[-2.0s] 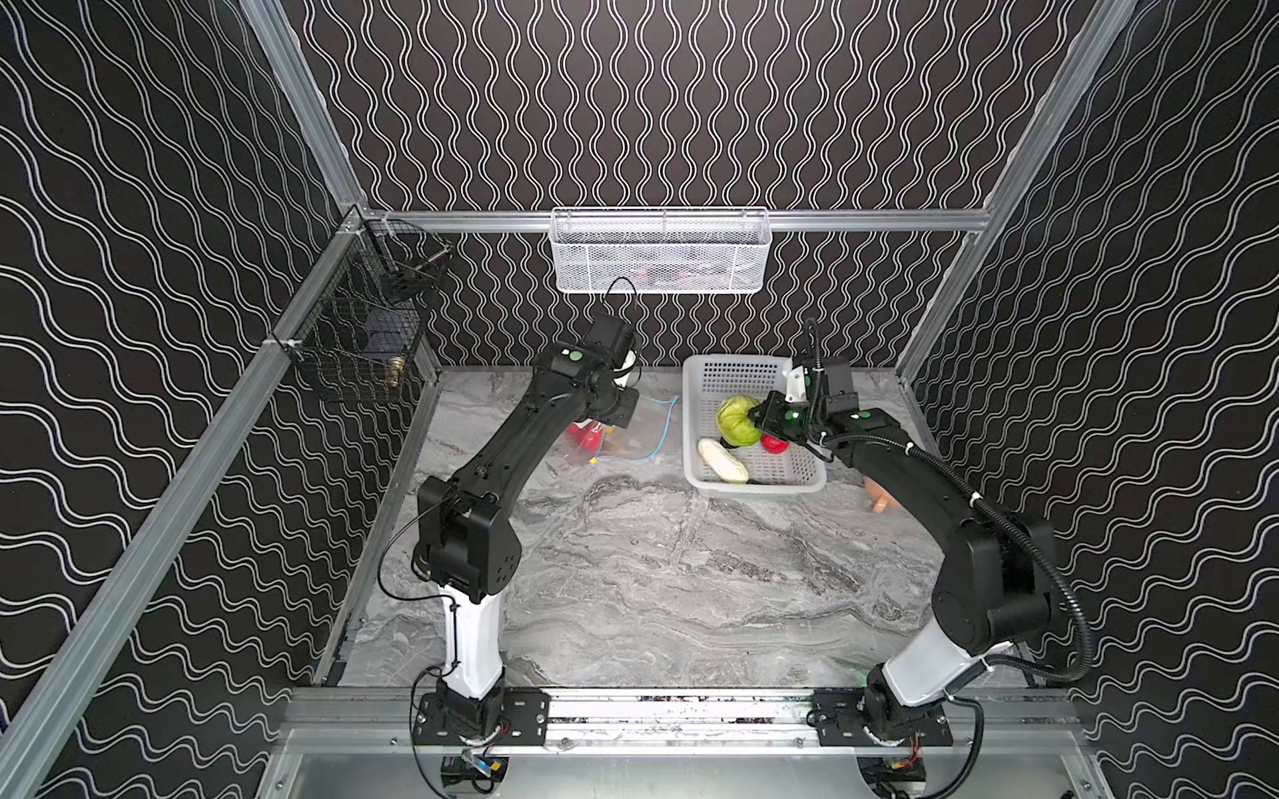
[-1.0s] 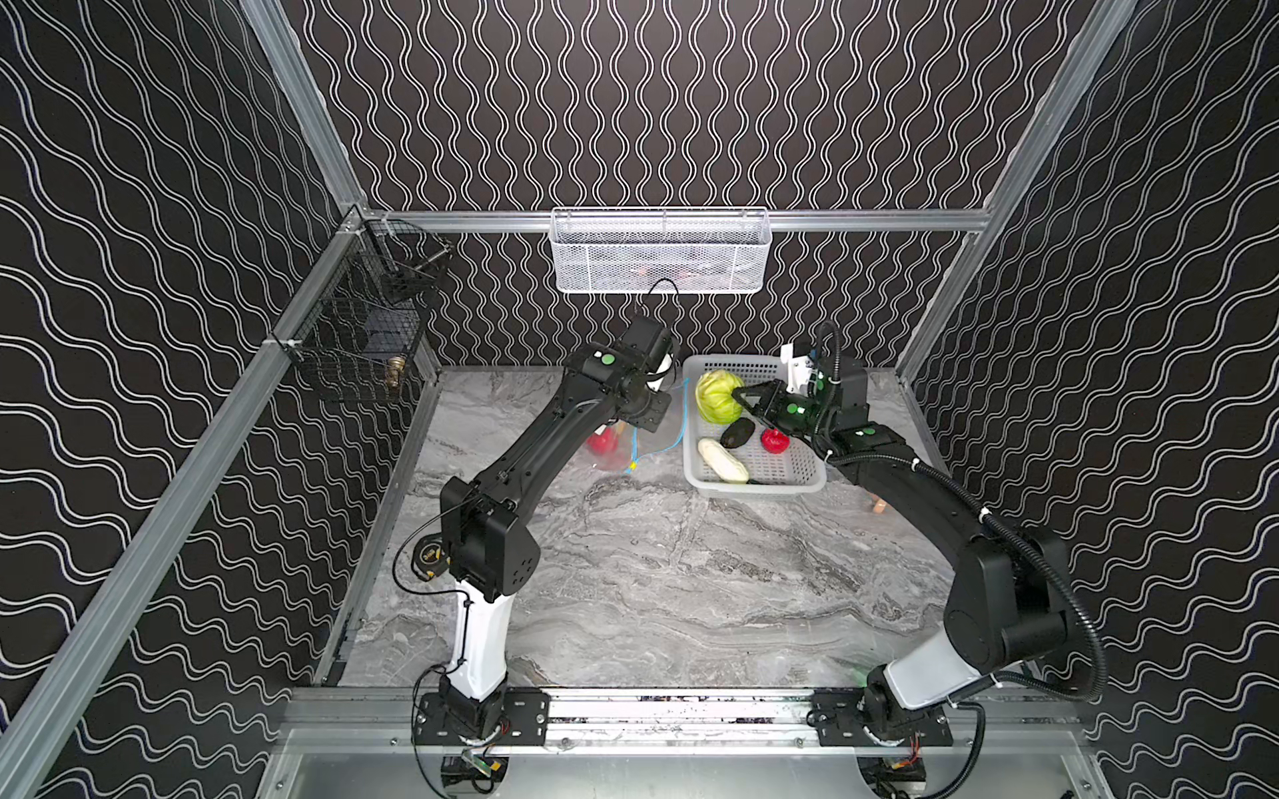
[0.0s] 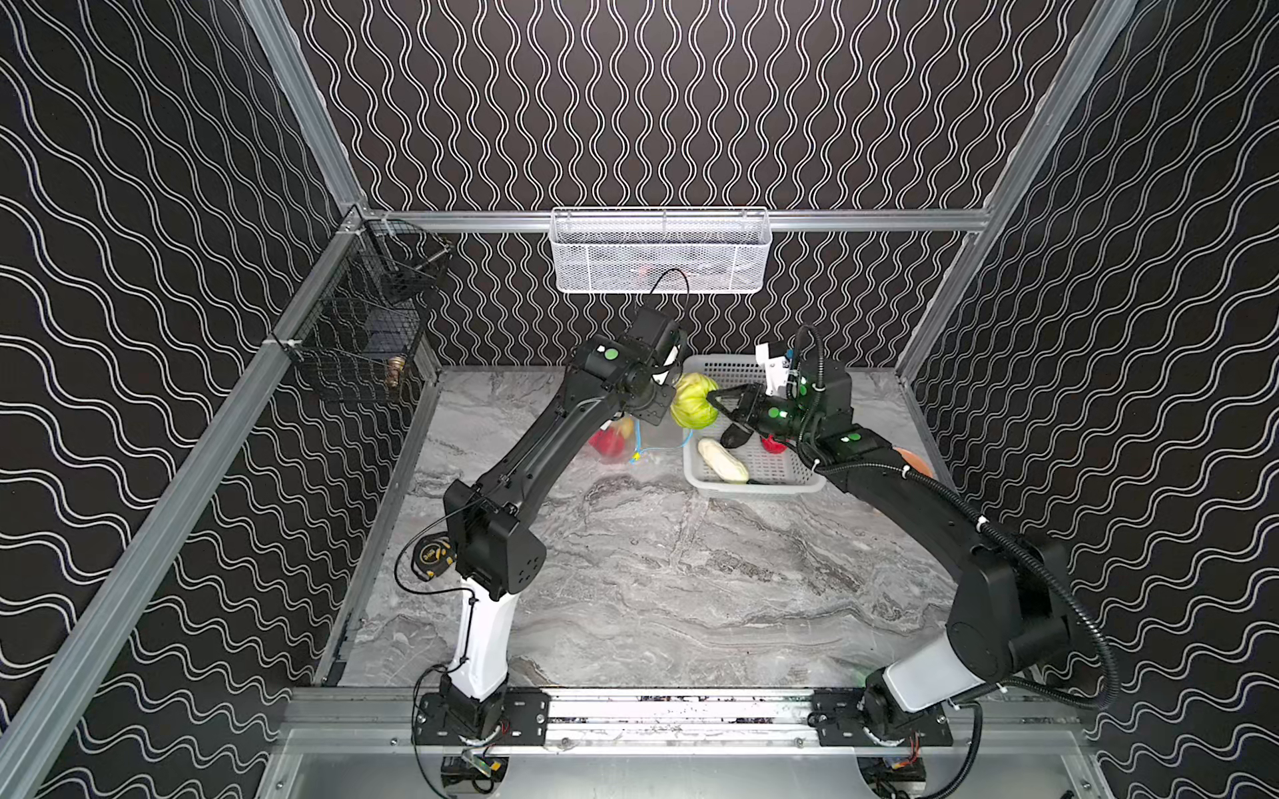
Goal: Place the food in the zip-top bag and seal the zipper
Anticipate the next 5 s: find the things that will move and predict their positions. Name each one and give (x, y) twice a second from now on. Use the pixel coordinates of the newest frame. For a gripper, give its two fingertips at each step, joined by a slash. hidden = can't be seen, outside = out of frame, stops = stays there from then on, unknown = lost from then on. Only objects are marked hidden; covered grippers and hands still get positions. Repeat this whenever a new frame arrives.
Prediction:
green cabbage: (695, 401) (680, 410) (665, 419) (656, 419) (648, 413) (637, 410) (630, 417) (624, 438) stops
robot's left gripper: (646, 402)/(647, 403) (642, 405)/(642, 405) (636, 403)/(636, 403) (636, 399)/(636, 399) (627, 388)/(628, 389) (622, 383)/(623, 383) (624, 381)/(624, 381) (624, 381)/(625, 381) (624, 384)/(625, 384) stops
robot's right gripper: (709, 398)/(710, 399) (695, 398)/(696, 399) (677, 415)/(678, 416) (670, 412)/(671, 412) (661, 405)/(663, 405) (645, 400)/(650, 401) (630, 399)/(650, 400) (634, 396)/(658, 397) (646, 396)/(675, 396) (663, 393)/(699, 394) (696, 380)/(736, 390)

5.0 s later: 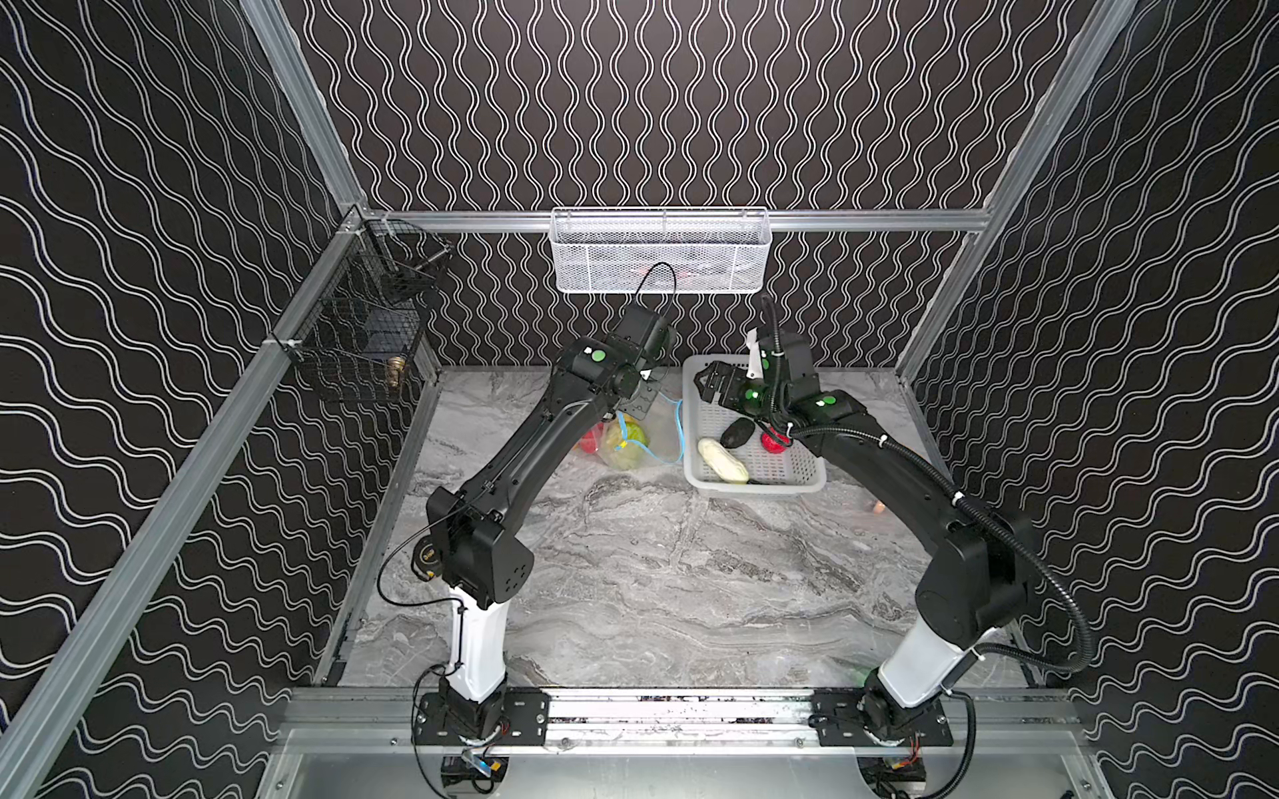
robot's right gripper: (697, 379)/(738, 389) (715, 382)/(758, 397) (735, 386)/(775, 407) (728, 400)/(767, 421) (723, 402)/(761, 422) (721, 407)/(758, 426) (719, 418)/(753, 435) (723, 421)/(752, 436) (725, 425)/(747, 438) stops

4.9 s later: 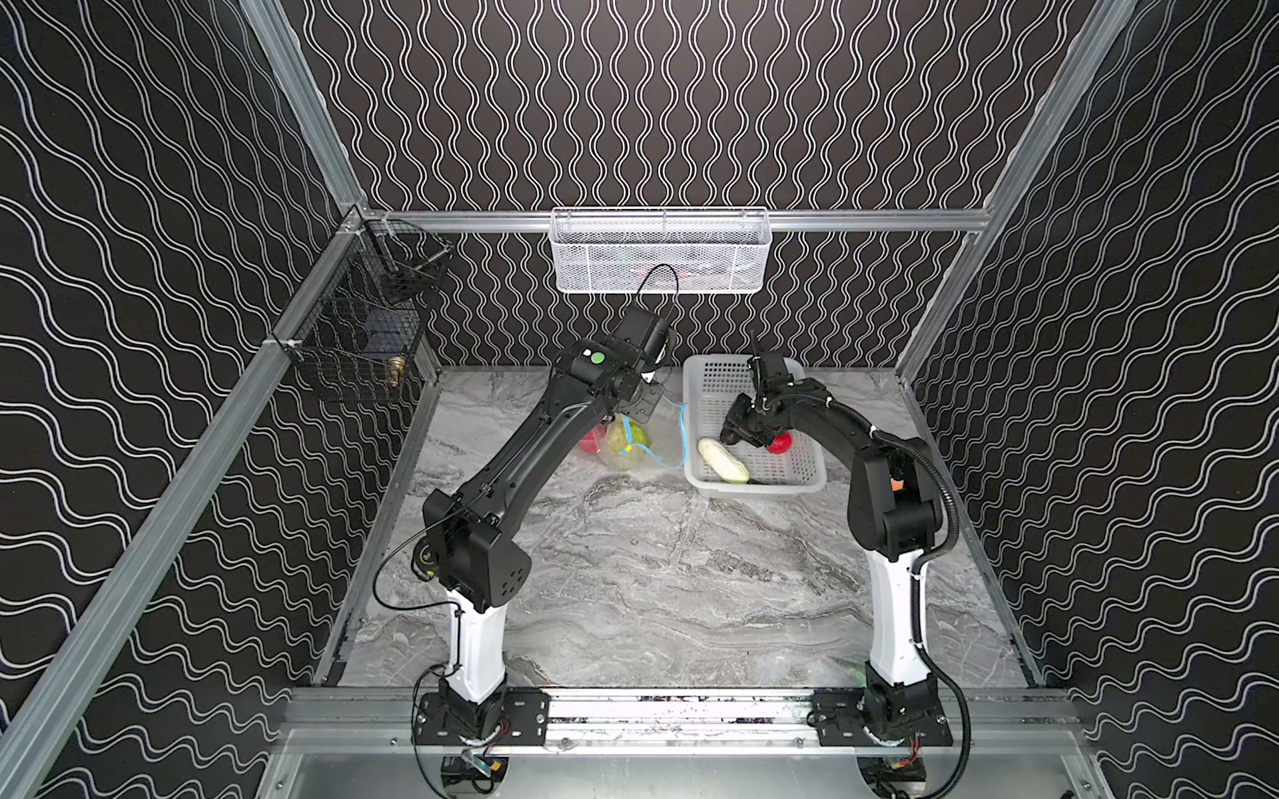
dark avocado: (735, 429) (735, 417) (735, 405) (736, 399) (727, 398) (719, 396) (705, 400) (684, 405) (669, 412) stops
robot's right gripper: (726, 421)/(741, 430) (726, 411)/(740, 420) (727, 399)/(741, 408) (731, 393)/(743, 401) (716, 389)/(729, 395) (705, 395)/(719, 398) (694, 401)/(709, 402) (671, 410)/(686, 408) (658, 415)/(675, 410) (656, 424)/(673, 418) (652, 425)/(669, 420)

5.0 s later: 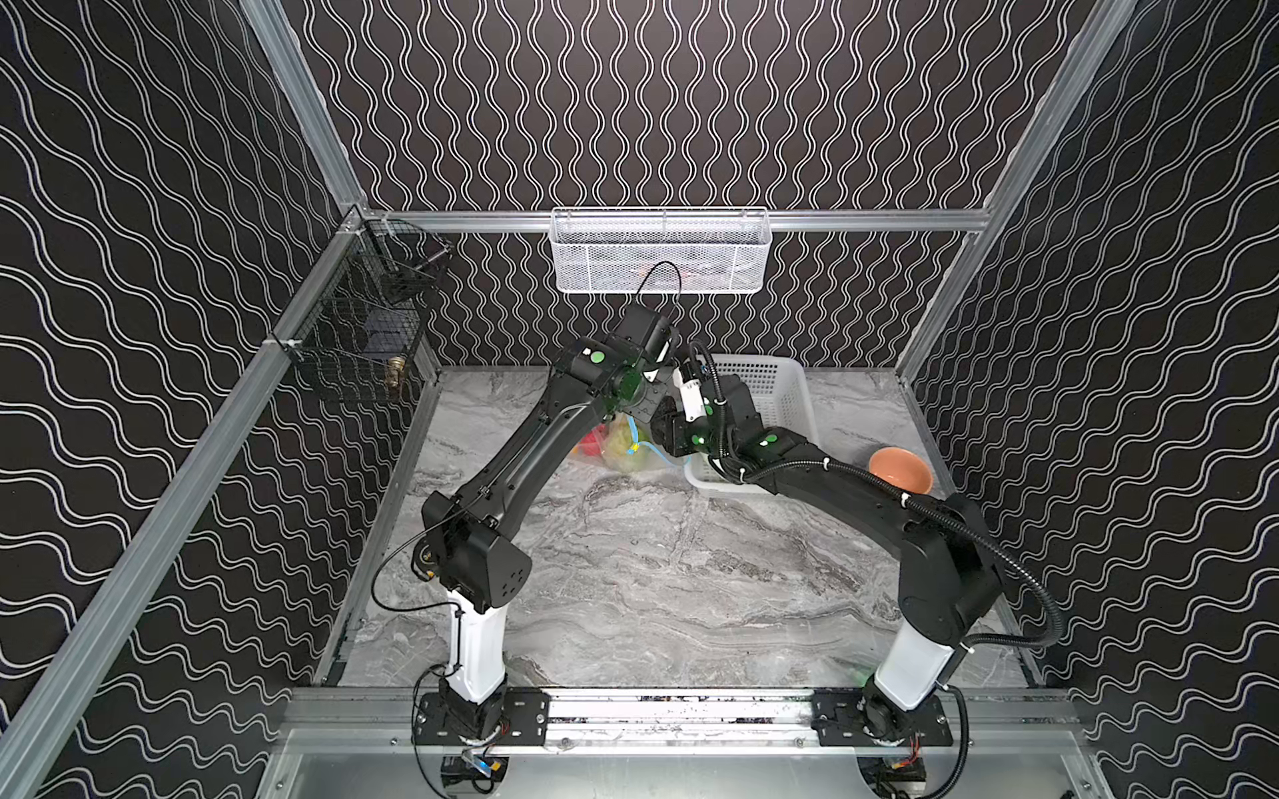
dark avocado: (665, 419) (653, 429) (649, 442) (647, 457) stops
robot's right gripper: (652, 425)/(669, 420) (639, 423)/(662, 416) (631, 422)/(663, 414) (639, 430)/(675, 421) (647, 420)/(688, 412) (683, 401)/(727, 398) (709, 396)/(753, 400) (729, 400)/(773, 410) (744, 403)/(789, 417) (758, 419)/(803, 433) (758, 426)/(801, 440)

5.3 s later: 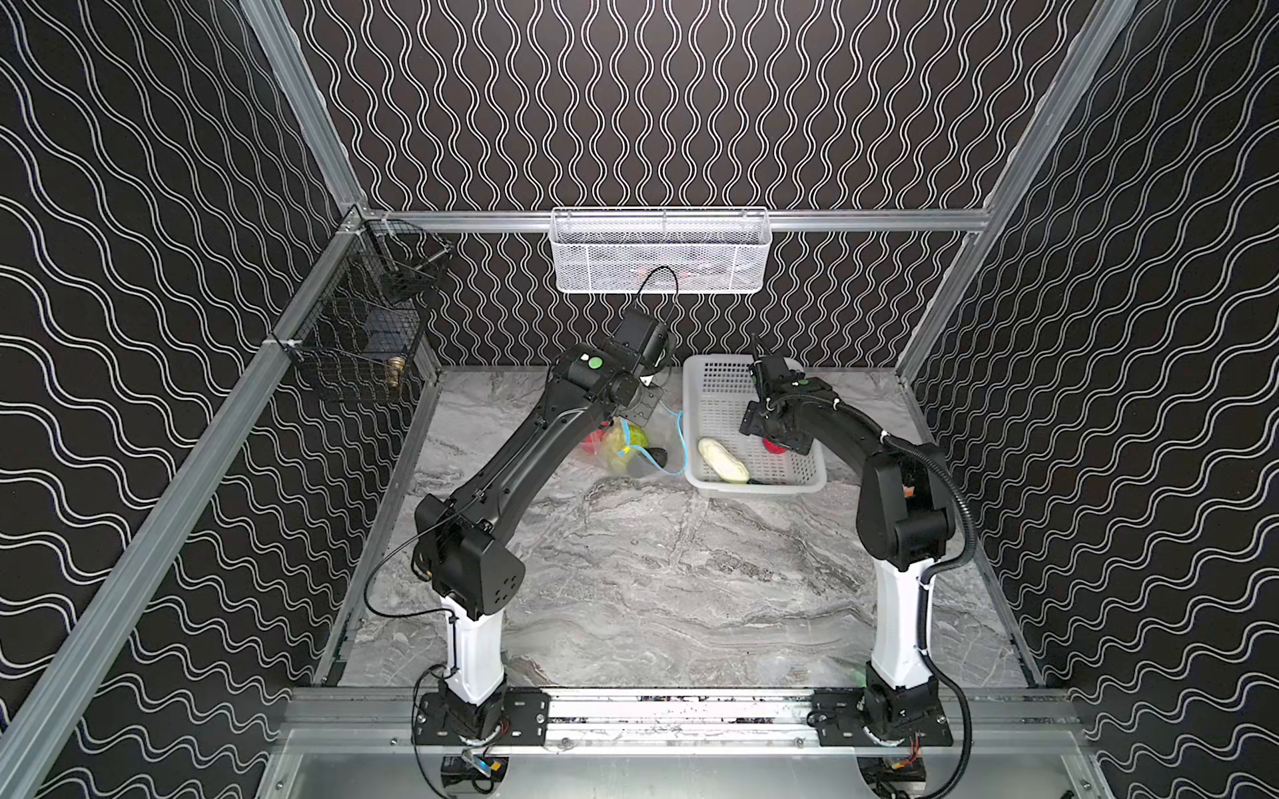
small red tomato: (777, 439) (775, 439) (773, 439) (771, 438) (765, 428) (754, 414) (745, 408) (740, 404) (728, 407) (709, 407) (685, 414)
robot's right gripper: (755, 426)/(796, 438) (756, 429)/(792, 437) (761, 432)/(783, 436) (763, 434)/(781, 437) (752, 424)/(770, 428) (747, 410)/(764, 417) (739, 404)/(755, 410) (737, 401)/(751, 407) (727, 404)/(739, 409) (708, 408)/(719, 411) (682, 419)/(694, 420)

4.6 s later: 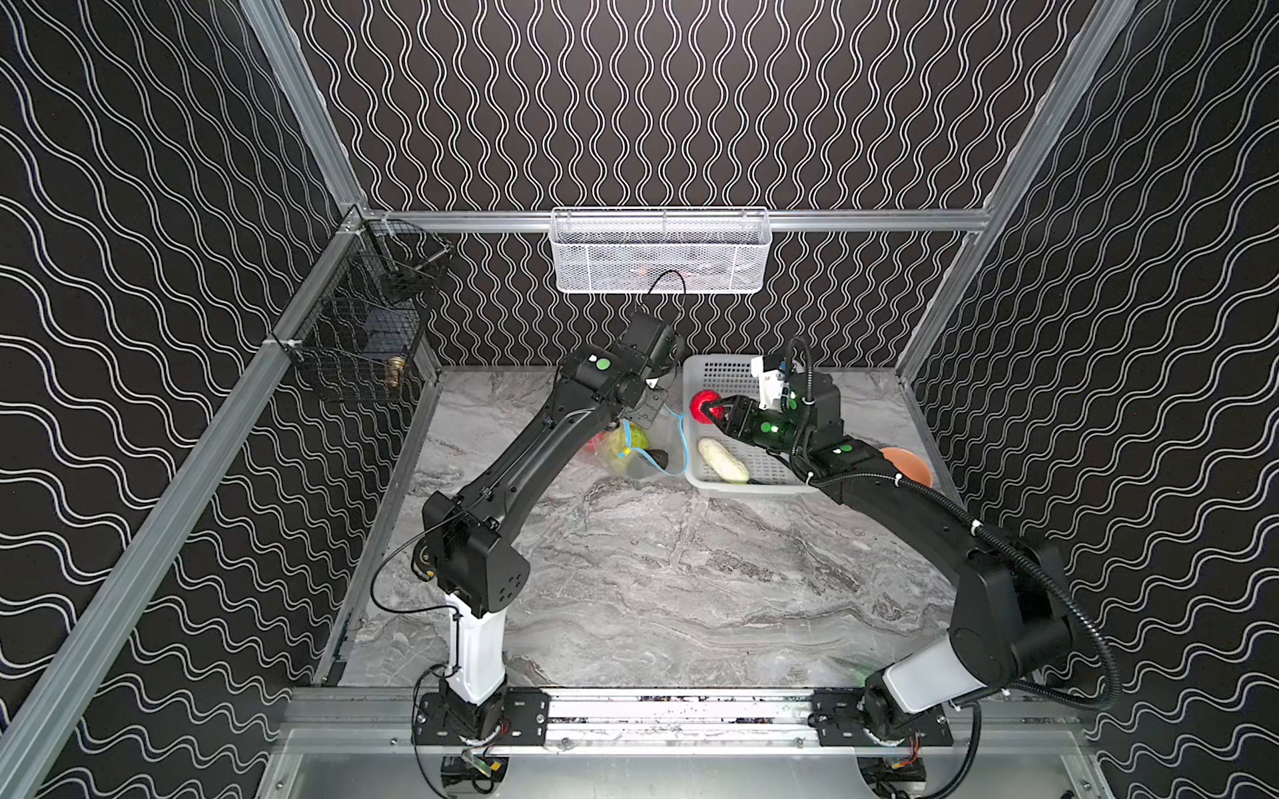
small red tomato: (705, 407) (679, 415) (668, 419) (664, 423) (664, 422) (659, 428) (660, 427) (663, 427) (662, 434) (666, 440) (661, 451)
robot's right gripper: (704, 409)/(715, 412) (679, 419)/(690, 420) (664, 420)/(676, 421) (658, 422)/(670, 423) (648, 415)/(660, 418) (635, 416)/(656, 421) (639, 415)/(670, 423) (650, 424)/(686, 430) (659, 436)/(699, 434) (655, 442)/(686, 437) (681, 445)/(707, 440)

